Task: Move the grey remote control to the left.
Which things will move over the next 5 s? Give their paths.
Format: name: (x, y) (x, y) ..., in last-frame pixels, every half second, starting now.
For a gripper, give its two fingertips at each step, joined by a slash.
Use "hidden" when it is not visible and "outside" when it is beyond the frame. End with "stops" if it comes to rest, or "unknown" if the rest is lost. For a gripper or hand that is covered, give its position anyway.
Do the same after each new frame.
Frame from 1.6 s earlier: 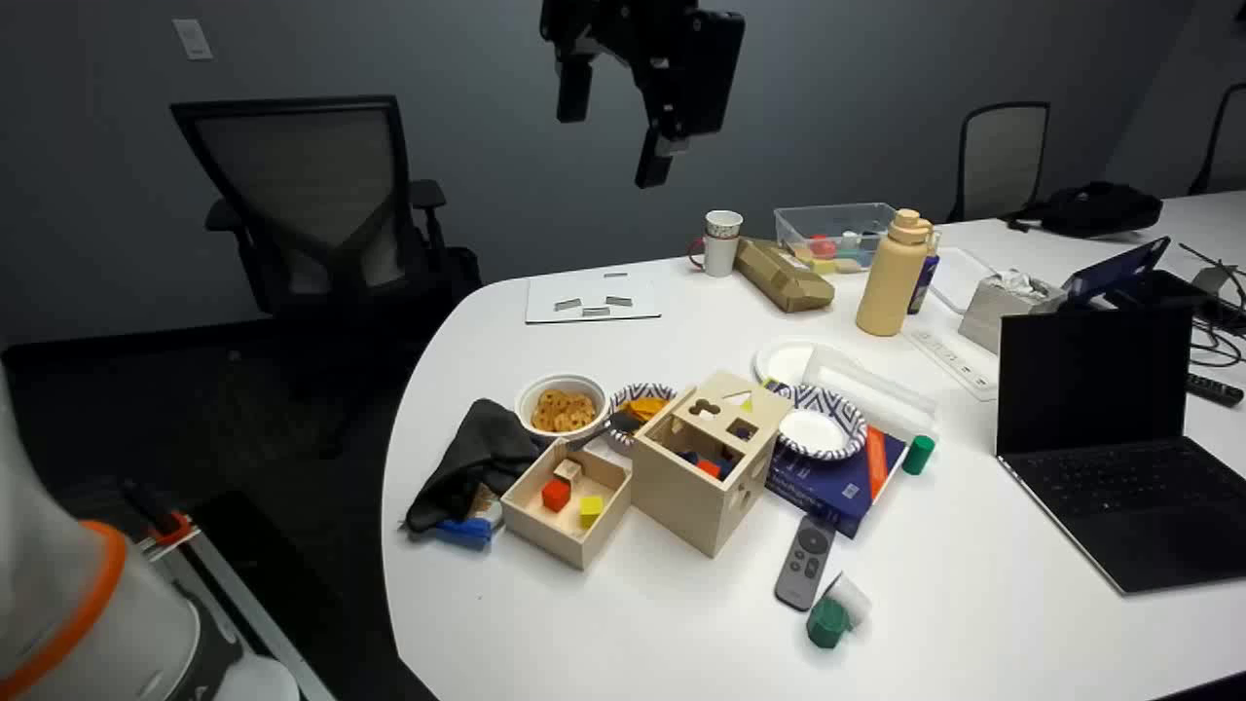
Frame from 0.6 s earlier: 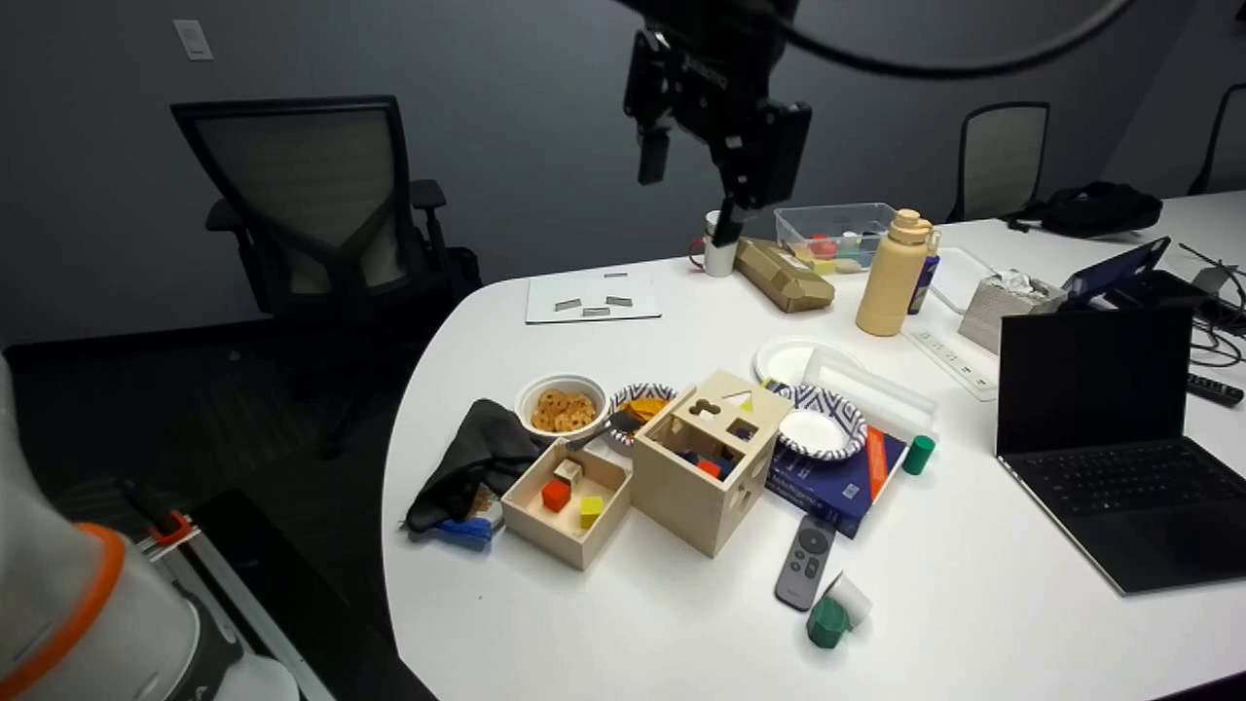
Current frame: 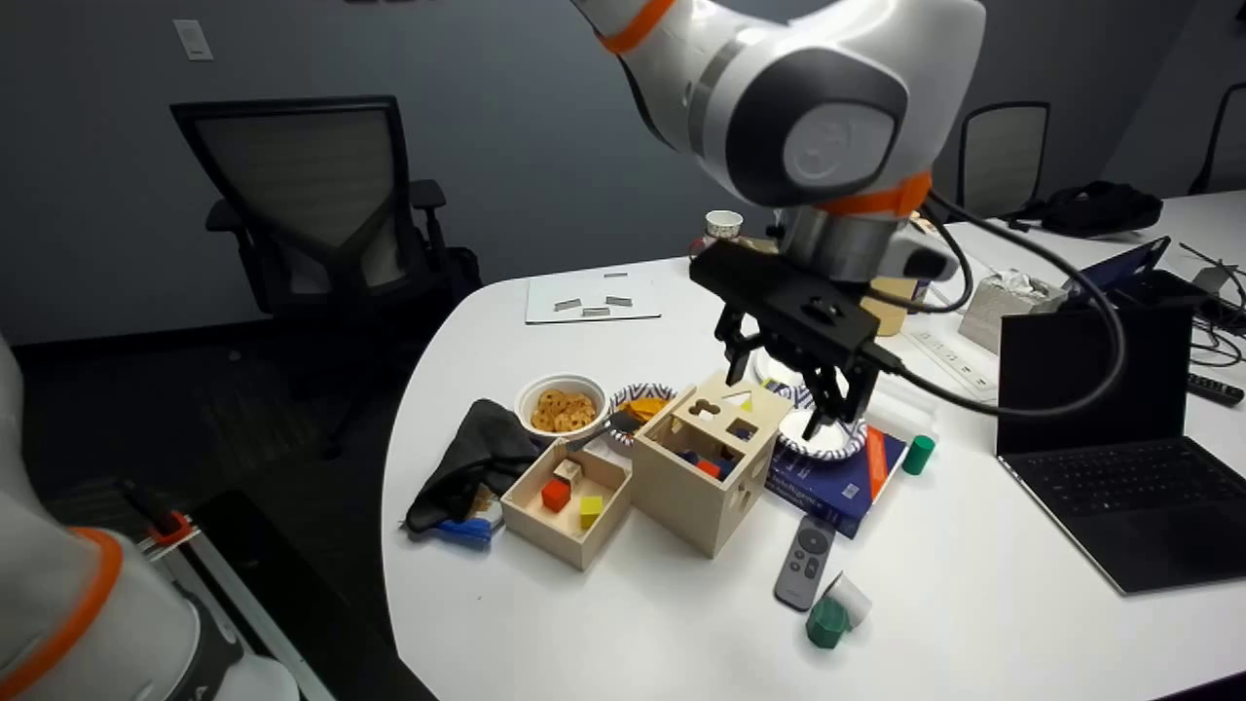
grey remote control: (804, 561) (804, 561) (804, 561) (804, 561) (804, 561) (804, 561) (806, 562) (810, 565) (814, 567) (817, 559) (821, 539)
green cylinder block: (827, 623) (827, 623) (827, 623) (825, 638) (823, 648) stops
gripper: (808, 437)/(736, 388) (833, 507)/(763, 457) (849, 545)/(782, 498) (846, 565)/(782, 522) (840, 579)/(775, 542) (834, 581)/(770, 546) (839, 580)/(776, 546) (838, 582)/(789, 556) (836, 580)/(801, 561) (843, 580)/(808, 558) (848, 560)/(813, 534)

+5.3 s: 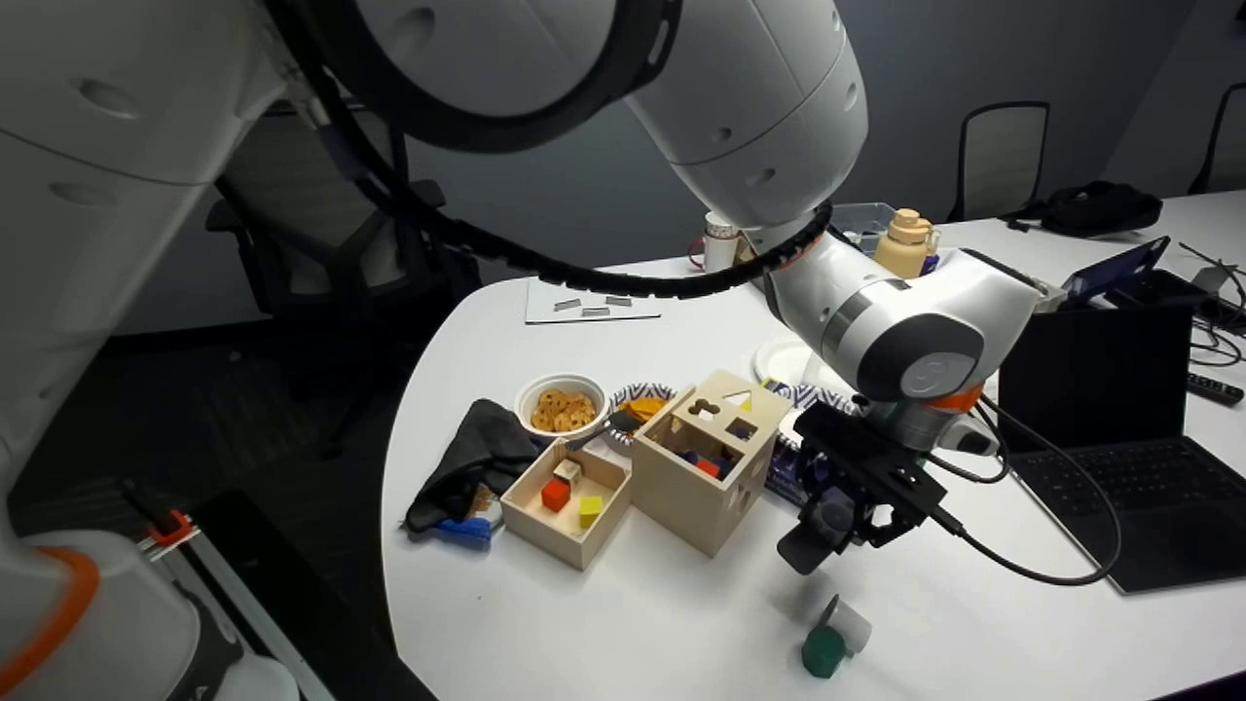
grey remote control: (823, 526) (796, 533) (710, 554) (647, 563) (614, 567) (611, 570) (625, 572) (636, 565) stops
gripper: (840, 551)/(807, 523) (814, 563)/(783, 529) (718, 580)/(696, 541) (651, 588)/(637, 548) (612, 592)/(602, 551) (615, 594)/(602, 555) (630, 594)/(613, 559) (648, 585)/(628, 553) (647, 573)/(625, 538) (662, 575)/(625, 518) (674, 554)/(635, 491)

